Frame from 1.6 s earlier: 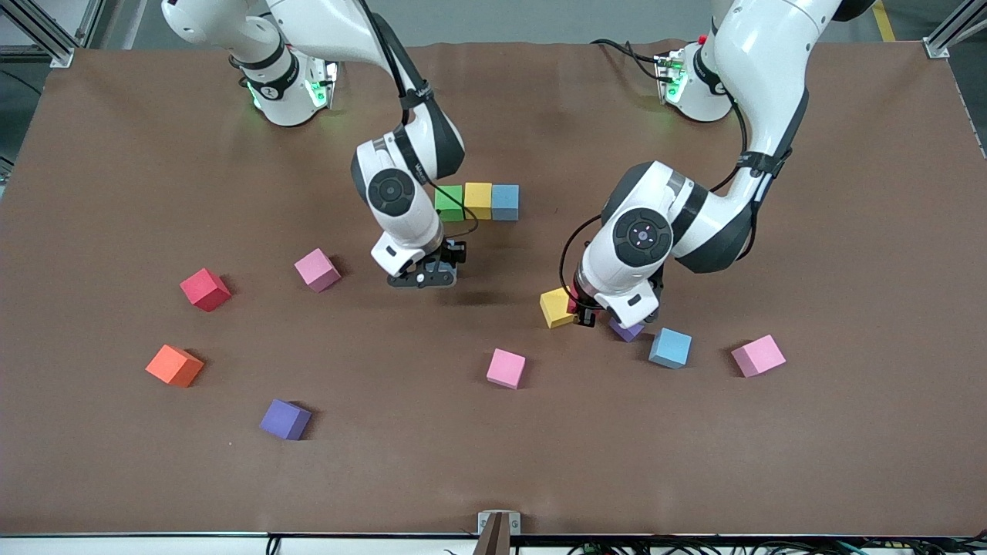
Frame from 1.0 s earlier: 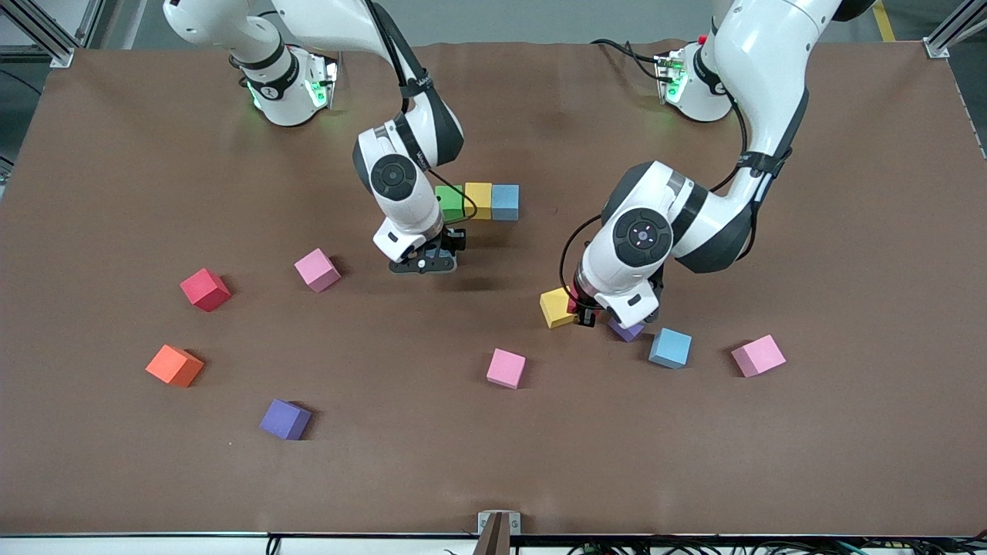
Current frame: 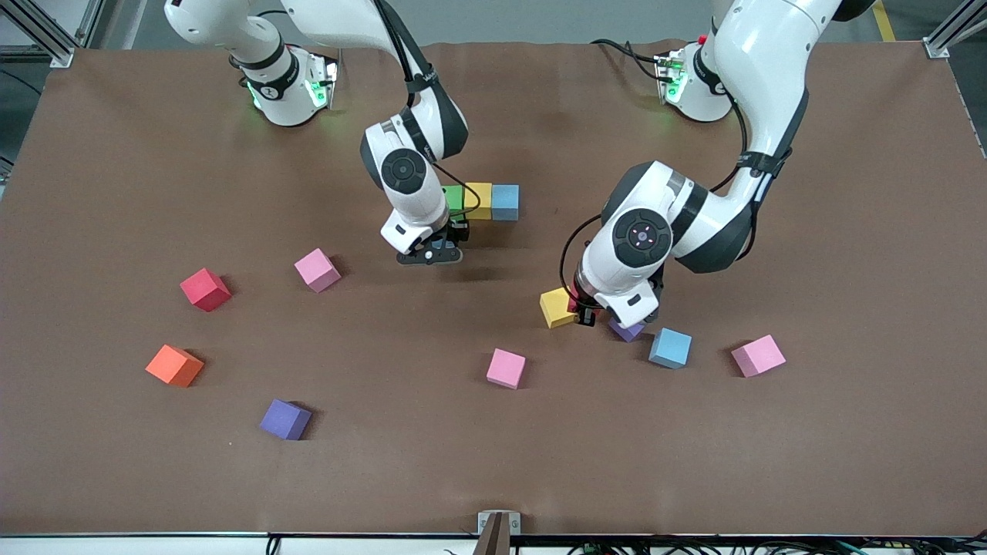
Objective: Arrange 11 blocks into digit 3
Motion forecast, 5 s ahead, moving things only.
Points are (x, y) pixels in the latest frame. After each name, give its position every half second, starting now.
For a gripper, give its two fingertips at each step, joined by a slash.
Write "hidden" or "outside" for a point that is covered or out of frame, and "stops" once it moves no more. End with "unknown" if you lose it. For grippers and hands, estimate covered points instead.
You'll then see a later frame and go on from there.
robot's right gripper: (431, 245)/(454, 243) (432, 243)/(456, 241) (435, 241)/(459, 239) (433, 239)/(457, 238) (435, 238)/(458, 237) (431, 237)/(464, 235) (426, 237)/(464, 236) (366, 270)/(408, 274) (276, 306)/(317, 296) (304, 296)/(339, 273) (297, 292)/(329, 268)

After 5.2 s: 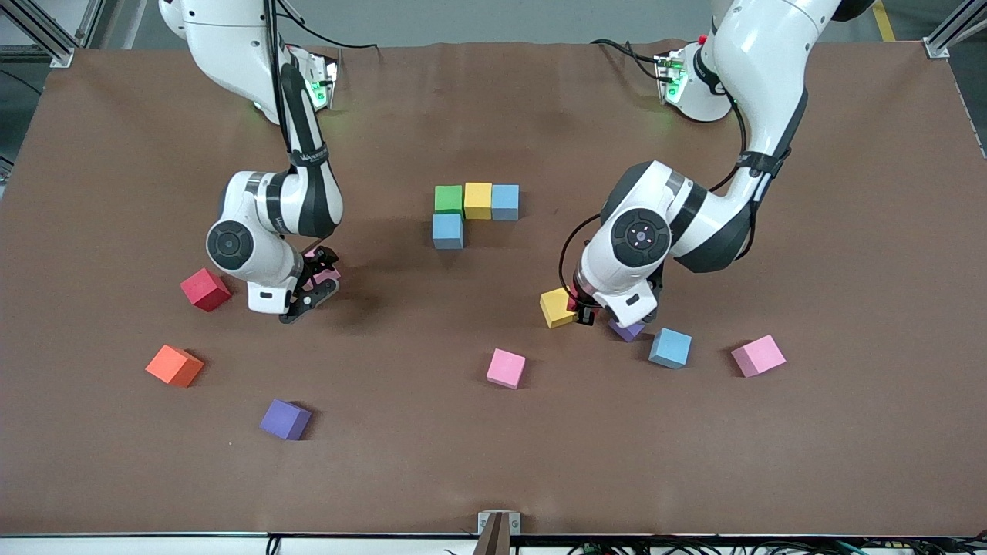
pink cube: (318, 270) (318, 270) (318, 270) (318, 270) (318, 270) (322, 278) (377, 288) (415, 281) (434, 273) (440, 268) (444, 265)
robot's left gripper: (578, 310)/(582, 282) (578, 310)/(582, 282) (577, 310)/(582, 282) (578, 310)/(582, 282) (577, 309)/(582, 282) (577, 309)/(581, 281) (578, 309)/(580, 281) (575, 307)/(574, 279) (568, 319)/(566, 291) stops
robot's right gripper: (297, 291)/(329, 267) (297, 287)/(329, 263) (299, 286)/(331, 261) (303, 286)/(334, 261) (301, 284)/(328, 262) (308, 293)/(330, 278) (364, 297)/(388, 288) (403, 284)/(428, 280) (421, 273)/(446, 272) (427, 270)/(452, 269) (433, 266)/(457, 266)

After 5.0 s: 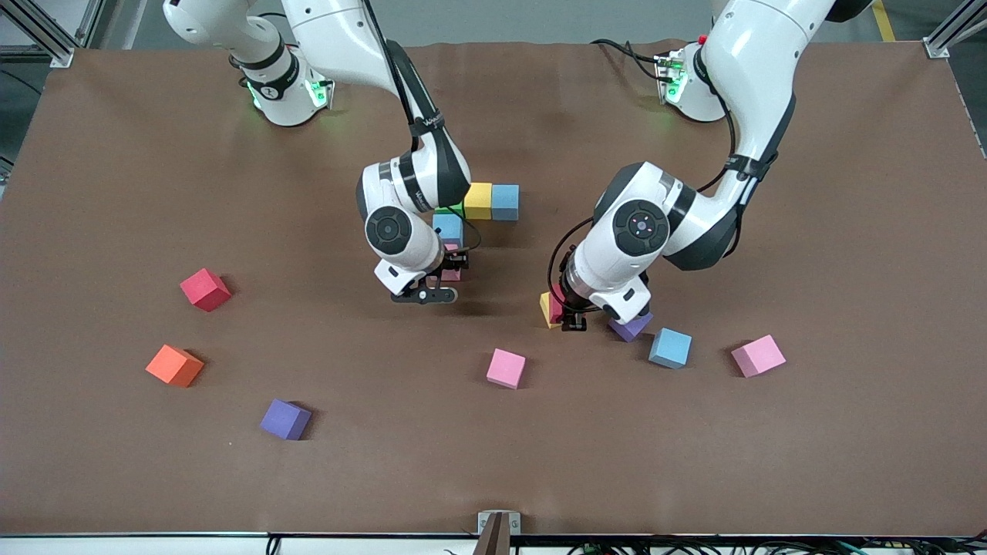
red cube: (568, 305) (566, 304) (565, 302) (564, 302) (564, 302) (564, 302) (564, 302) (564, 302) (544, 289) (516, 276) (498, 269)
robot's left gripper: (561, 321)/(560, 293) (561, 320)/(560, 292) (558, 317)/(557, 290) (558, 317)/(557, 289) (558, 317)/(557, 289) (558, 317)/(557, 289) (558, 317)/(557, 289) (558, 316)/(557, 289) (536, 302)/(537, 275) (505, 287)/(509, 261) (486, 279)/(491, 255)
robot's right gripper: (433, 266)/(457, 266) (432, 266)/(456, 266) (432, 265)/(455, 265) (433, 263)/(457, 263) (434, 263)/(457, 263) (429, 263)/(467, 262) (423, 266)/(463, 263) (366, 292)/(410, 292) (286, 328)/(328, 337) (279, 369)/(318, 380) (263, 396)/(303, 406)

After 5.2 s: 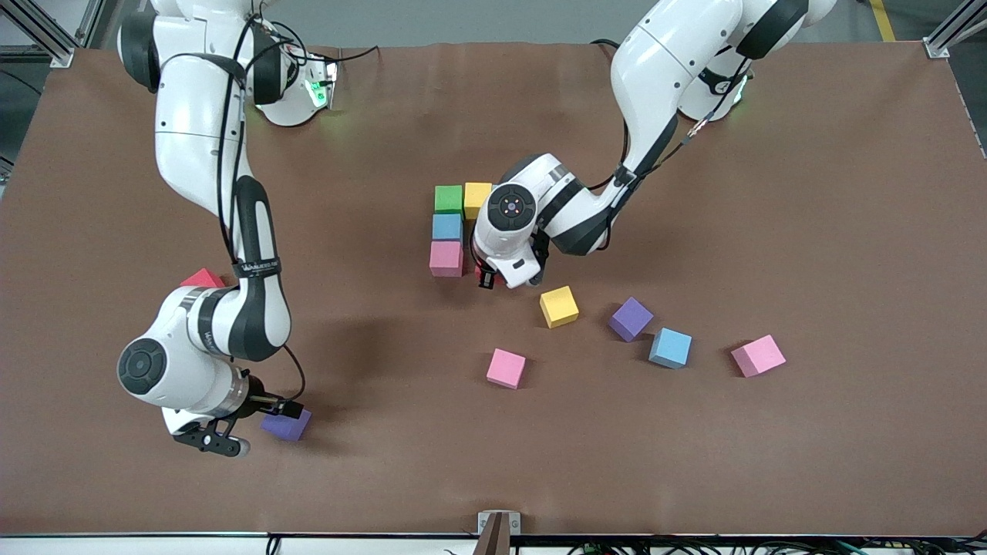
purple cube: (285, 419) (285, 419) (285, 419) (285, 419) (286, 420) (289, 421) (314, 415) (365, 400) (367, 385) (372, 358) (382, 341)
robot's right gripper: (257, 403)/(296, 413) (259, 410)/(298, 420) (256, 414)/(294, 424) (264, 415)/(299, 427) (268, 418)/(299, 429) (272, 422)/(296, 431) (295, 417)/(318, 422) (355, 403)/(380, 404) (355, 397)/(380, 395) (361, 359)/(385, 355) (370, 343)/(394, 339)

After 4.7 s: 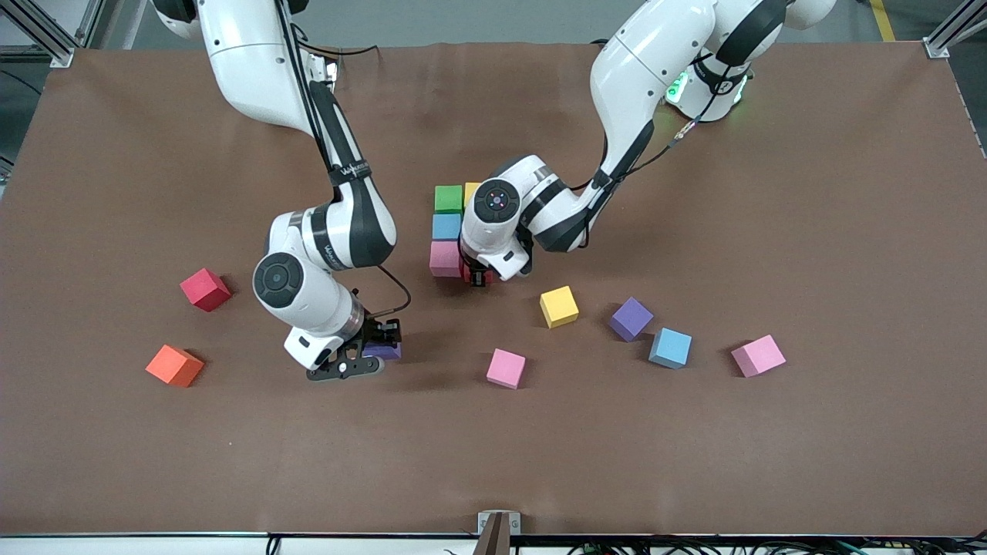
purple cube: (382, 344) (381, 339) (381, 338) (381, 338) (382, 337) (396, 332) (399, 331) (403, 330) (411, 324) (425, 314) (439, 302)
robot's left gripper: (474, 279)/(474, 256) (473, 277)/(473, 253) (473, 277)/(473, 253) (472, 277)/(472, 253) (472, 277)/(472, 253) (471, 277)/(471, 254) (471, 279)/(471, 252) (469, 282)/(470, 245) (465, 284)/(466, 246) (469, 284)/(469, 245) (487, 279)/(488, 240)
robot's right gripper: (369, 348)/(394, 344) (369, 342)/(393, 338) (369, 342)/(393, 338) (369, 342)/(393, 338) (370, 341)/(394, 338) (385, 336)/(409, 333) (387, 335)/(411, 332) (388, 335)/(412, 331) (401, 327)/(425, 323) (411, 320)/(435, 316) (427, 306)/(451, 302)

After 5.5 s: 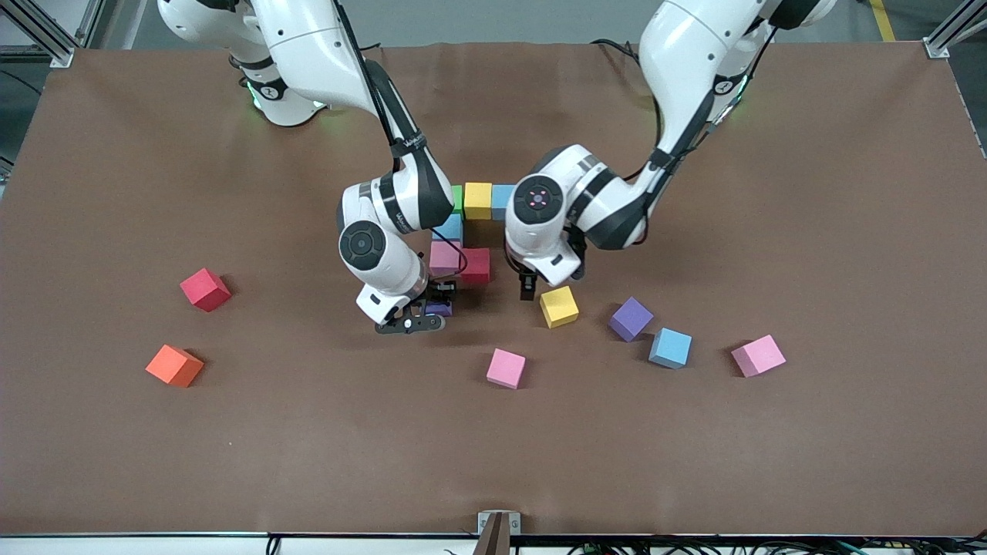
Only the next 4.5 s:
robot's left gripper: (525, 290)/(526, 250) (565, 318)/(569, 276) (579, 345)/(594, 305) (561, 372)/(597, 351) (528, 376)/(570, 378) (503, 358)/(545, 372) (496, 361)/(535, 378) (489, 358)/(528, 376) stops

